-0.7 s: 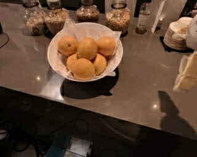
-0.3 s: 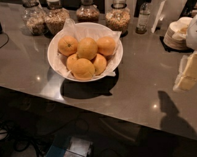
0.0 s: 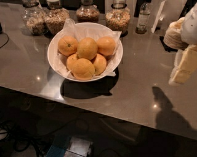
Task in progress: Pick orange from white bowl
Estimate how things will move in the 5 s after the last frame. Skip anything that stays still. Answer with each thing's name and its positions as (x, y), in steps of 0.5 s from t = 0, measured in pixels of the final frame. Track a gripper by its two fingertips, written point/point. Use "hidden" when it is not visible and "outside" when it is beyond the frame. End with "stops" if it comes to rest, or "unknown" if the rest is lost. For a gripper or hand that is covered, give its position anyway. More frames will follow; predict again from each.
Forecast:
robot gripper with cream fingers: (172, 83)/(167, 34) (154, 66)/(140, 22) (134, 54)/(116, 15) (117, 47)/(99, 11) (108, 44)/(93, 9) (103, 51)/(90, 13) (98, 60)/(82, 21) (95, 64)/(76, 25) (93, 62)/(73, 22) (96, 67)/(76, 31) (95, 68)/(78, 39)

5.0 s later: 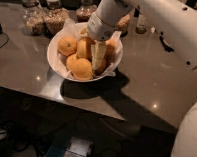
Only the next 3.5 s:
yellowish orange: (87, 48) (86, 49) (86, 49) (86, 49) (86, 48) (97, 37) (108, 27) (115, 19)
robot gripper with cream fingers: (95, 68)/(78, 39) (91, 62)/(78, 41) (89, 59)/(78, 41) (89, 59)/(77, 41) (89, 59)/(78, 40) (99, 51)/(89, 28) (109, 43)/(101, 15) (116, 38)/(108, 6)

